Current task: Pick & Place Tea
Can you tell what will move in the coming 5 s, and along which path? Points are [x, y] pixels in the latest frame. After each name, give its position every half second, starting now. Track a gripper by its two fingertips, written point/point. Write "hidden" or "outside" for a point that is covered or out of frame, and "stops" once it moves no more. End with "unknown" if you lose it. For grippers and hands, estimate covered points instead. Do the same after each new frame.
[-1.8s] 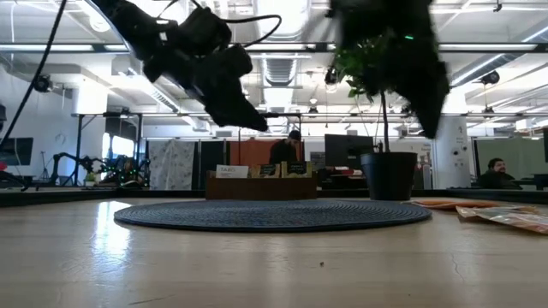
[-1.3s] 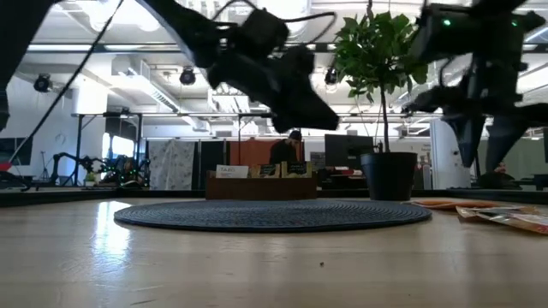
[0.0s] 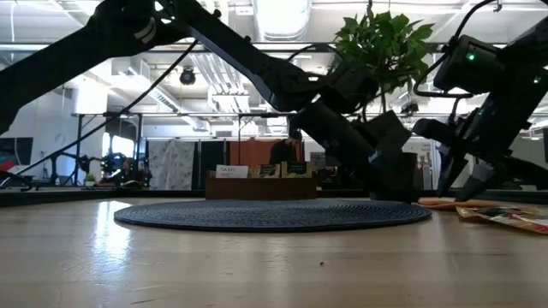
white and orange tea packet: [438, 203] [438, 203] [435, 200] [430, 199] [405, 180] [385, 129] [358, 76] [341, 64] [332, 62] [312, 86] [257, 118]
robot's left gripper: [410, 193]/[417, 191] [412, 190]/[419, 188] [409, 203]/[416, 201] [407, 206]/[414, 204] [398, 188]/[405, 186] [339, 76]/[344, 70] [327, 57]/[330, 47] [316, 65]/[321, 51] [307, 73]/[311, 62] [304, 78]/[304, 78] [231, 117]/[231, 117]
robot's right gripper: [440, 200]/[455, 206] [433, 198]/[445, 204] [419, 190]/[431, 197] [417, 203]/[428, 209] [418, 200]/[418, 200] [396, 125]/[396, 125] [363, 77]/[363, 77] [346, 64]/[346, 64] [333, 59]/[333, 59] [330, 64]/[331, 66] [327, 47]/[332, 60]

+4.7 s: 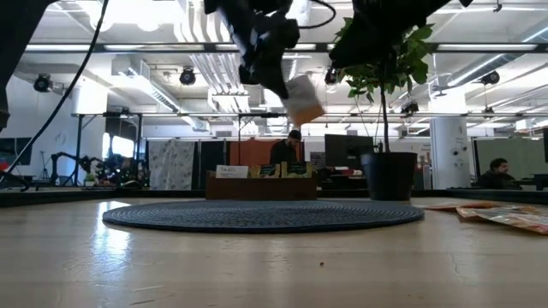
white and orange tea packet: [301, 100] [228, 130] [226, 157] [222, 174] [225, 178] [227, 182] stops
robot's left gripper: [285, 94]/[285, 94] [218, 122]/[218, 122] [217, 145]/[217, 145] [214, 167]/[214, 167] [213, 168]/[213, 169] [220, 145]/[220, 147] [289, 111]/[288, 107] [365, 115]/[367, 106] [439, 152]/[447, 144] [432, 208]/[442, 206] [429, 204]/[438, 200]
robot's right gripper: [330, 59]/[332, 66] [330, 51]/[335, 64] [333, 55]/[339, 69] [333, 57]/[340, 71] [333, 57]/[340, 72] [344, 69]/[351, 82] [460, 139]/[473, 146] [452, 196]/[470, 201] [447, 203]/[463, 207] [442, 204]/[454, 209] [446, 204]/[455, 210]

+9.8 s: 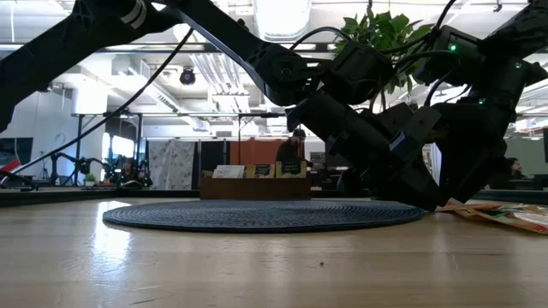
white and orange tea packet: [468, 205] [468, 205] [462, 200] [459, 198] [446, 184] [433, 169] [402, 136] [371, 104] [362, 92] [353, 80] [348, 85]
robot's left gripper: [430, 202]/[439, 197] [429, 202]/[439, 197] [424, 205]/[434, 201] [418, 216]/[428, 212] [423, 209]/[433, 205] [398, 156]/[407, 151] [345, 81]/[349, 71] [337, 76]/[341, 66] [337, 80]/[340, 69] [339, 78]/[342, 70] [339, 76]/[339, 76]
robot's right gripper: [446, 201]/[454, 209] [446, 201]/[455, 209] [450, 188]/[458, 199] [440, 192]/[450, 204] [446, 199]/[449, 202] [433, 175]/[433, 175] [390, 98]/[390, 98] [364, 94]/[364, 94] [350, 74]/[350, 74] [347, 70]/[347, 70] [348, 67]/[349, 69]

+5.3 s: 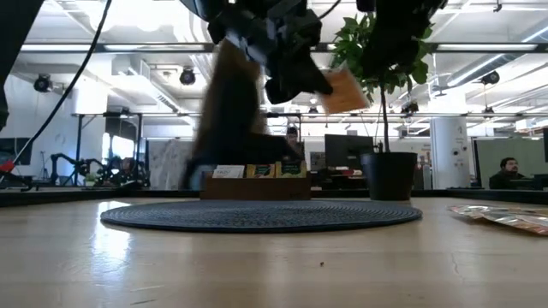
white and orange tea packet: [342, 91] hidden hidden hidden [266, 62] [268, 55] [270, 48] [277, 32] [291, 9] [295, 3] [296, 10]
robot's left gripper: [329, 88]/[329, 87] [315, 11]/[315, 11] outside outside [262, 62]/[262, 62] [228, 44]/[228, 44] [249, 56]/[249, 56] [269, 32]/[269, 32] [277, 0]/[277, 0] outside [272, 7]/outside
robot's right gripper: [359, 67]/[361, 77] [374, 49]/[358, 48] outside outside outside outside/[318, 9] [298, 25]/[297, 34] [296, 9]/[293, 23] [305, 11]/[300, 27] [303, 18]/[301, 22] [313, 27]/[313, 27]

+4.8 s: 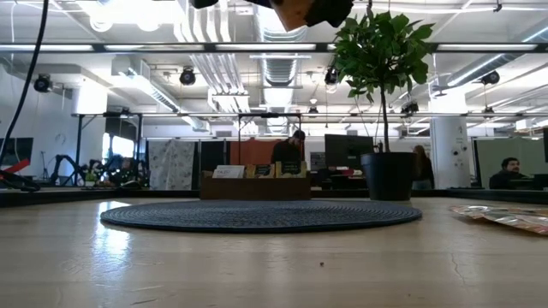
white and orange tea packet: [294, 6] [301, 16] [307, 26] [304, 21] [305, 24] [305, 26] [293, 45] [264, 76] [245, 96] [263, 81] [275, 73]
robot's left gripper: [275, 2]/outside [266, 5]/outside [257, 5]/outside [265, 23]/[266, 11] [291, 23]/[292, 11] [296, 19]/[296, 18] [293, 30]/[293, 30] [250, 77]/[250, 77] [235, 76]/[235, 76] [248, 79]/[248, 79] [255, 59]/[255, 59]
robot's right gripper: [309, 22]/[308, 23] [321, 40]/[321, 40] [326, 36]/[326, 36] [319, 27]/[319, 26] [321, 33]/[321, 33] [319, 35]/[319, 34] [319, 34]/[321, 29] [317, 64]/[319, 65] [304, 63]/[305, 70] [281, 49]/[277, 56] [270, 52]/[267, 62]

